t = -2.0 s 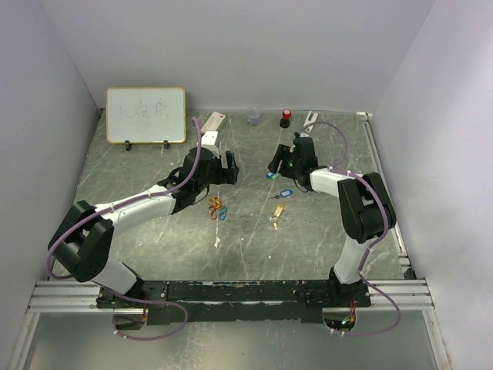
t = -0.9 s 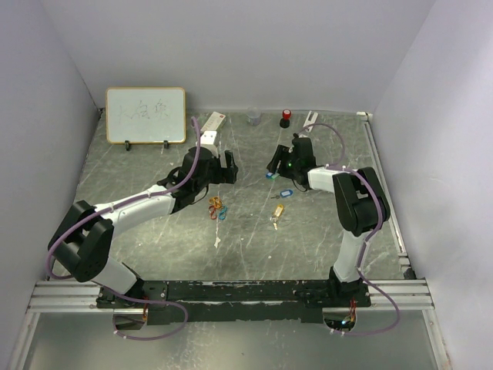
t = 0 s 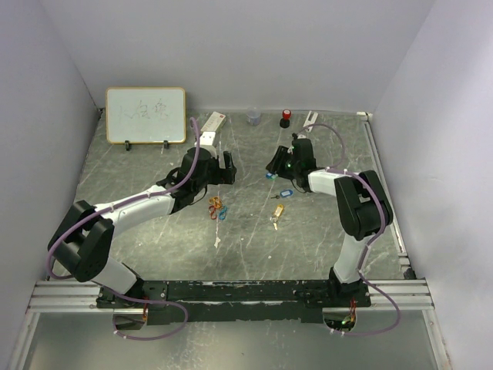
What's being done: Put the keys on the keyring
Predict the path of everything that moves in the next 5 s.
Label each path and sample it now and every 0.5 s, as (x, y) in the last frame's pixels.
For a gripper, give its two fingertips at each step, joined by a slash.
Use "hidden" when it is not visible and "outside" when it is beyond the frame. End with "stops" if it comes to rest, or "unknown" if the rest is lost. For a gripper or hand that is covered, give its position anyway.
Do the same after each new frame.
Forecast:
key with green tag: (273, 175) (273, 175) (272, 174) (272, 173) (272, 173) (273, 172) (272, 172) (264, 170) (250, 167) stops
key with blue tag: (270, 174) (270, 174) hidden hidden hidden (274, 165) (271, 165) (260, 164) hidden (254, 160) (254, 160)
robot's left gripper: (213, 167)/(235, 169) (211, 168)/(233, 170) (210, 168)/(233, 169) (209, 167)/(232, 169) (208, 168)/(231, 169) (207, 167)/(230, 169) (207, 168)/(230, 169) (206, 168)/(229, 169) (206, 168)/(228, 169) (205, 183)/(226, 183) (204, 198)/(226, 197)
robot's right gripper: (267, 167)/(276, 170) (266, 170)/(274, 173) (266, 168)/(271, 170) (268, 162)/(275, 164) (271, 164)/(281, 166) (277, 164)/(288, 167) (274, 162)/(284, 165) (262, 161)/(273, 164) (242, 168)/(253, 169) (253, 156)/(265, 156) (257, 162)/(270, 163)

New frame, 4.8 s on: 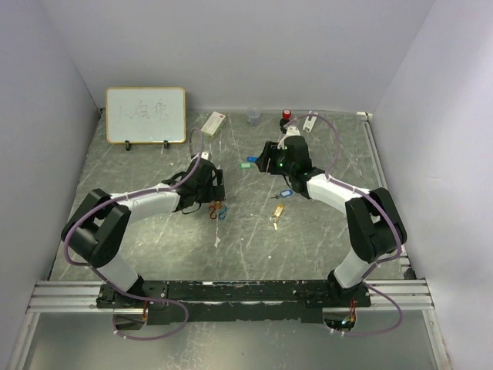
orange S-shaped clip: (218, 202) hidden hidden (218, 202) (218, 202) (218, 202) hidden hidden (221, 199) (213, 200) (207, 201)
robot's left gripper: (202, 196)/(224, 194) (206, 203)/(228, 202) (210, 205)/(232, 204) (216, 199)/(237, 199) (220, 197)/(241, 197) (217, 197)/(237, 197) (210, 198)/(229, 199) (205, 197)/(224, 197) (201, 196)/(221, 196) (195, 195)/(215, 195) (182, 193)/(202, 192)

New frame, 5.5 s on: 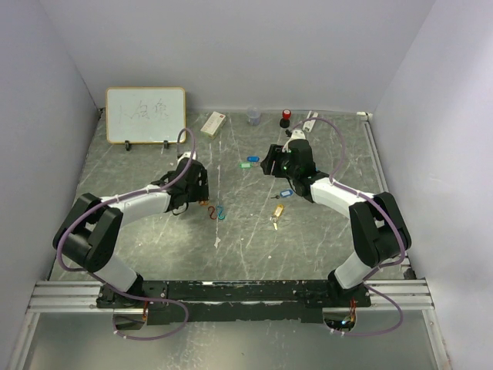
robot's left gripper: (185, 194)/(205, 194) (189, 200)/(208, 199) (190, 199)/(205, 198) (194, 199)/(200, 198) (193, 197)/(198, 197) (190, 199)/(195, 199) (182, 201)/(199, 201) (182, 200)/(197, 200) (186, 200)/(190, 200) (188, 199)/(188, 199) (193, 179)/(193, 179)
robot's right gripper: (262, 164)/(275, 164) (262, 163)/(275, 164) (262, 163)/(275, 164) (262, 163)/(275, 164) (262, 165)/(275, 166) (262, 165)/(275, 166) (262, 165)/(275, 166) (262, 165)/(275, 166) (262, 165)/(275, 166) (262, 165)/(275, 166) (255, 158)/(265, 158)

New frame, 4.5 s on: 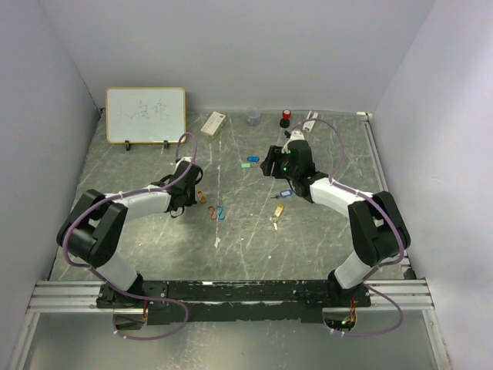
key with yellow tag: (277, 215) (277, 215) (277, 215) (277, 215) (277, 215) (277, 215) (277, 215) (277, 215) (277, 215) (275, 214) (277, 202)
robot's left gripper: (188, 199)/(188, 199) (193, 179)/(193, 179) (195, 179)/(195, 179) (197, 180)/(197, 180) (200, 180)/(200, 180) (208, 181)/(208, 181) (212, 186)/(212, 186) stops
robot's right gripper: (262, 165)/(274, 166) (255, 157)/(265, 157) (256, 161)/(265, 161) (262, 173)/(272, 174) (272, 185)/(284, 186) (276, 201)/(288, 203) (276, 204)/(287, 205) (276, 205)/(287, 207) (274, 205)/(282, 207) (277, 207)/(279, 207) (280, 196)/(280, 196)

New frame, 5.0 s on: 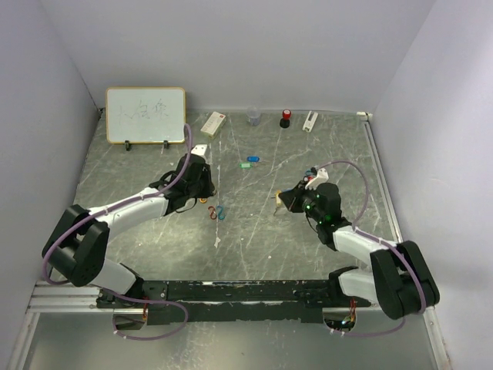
key with yellow tag: (277, 201) (279, 177) (271, 158) (267, 160) stops
orange S-shaped clip: (212, 190) (226, 164) (237, 163) (245, 165) (251, 168) (255, 170) (259, 170) stops
robot's left gripper: (214, 188)/(214, 188) (228, 161)/(228, 161) (239, 161)/(239, 161) (247, 162)/(247, 162) (252, 164)/(252, 164) (257, 168)/(257, 168) (262, 169)/(262, 169) (261, 168)/(261, 168) (260, 164)/(260, 164) (261, 165)/(261, 165) (262, 167)/(262, 167)
robot's right gripper: (280, 194)/(281, 194) (281, 173)/(282, 173) (273, 154)/(274, 154) (268, 156)/(269, 156) stops

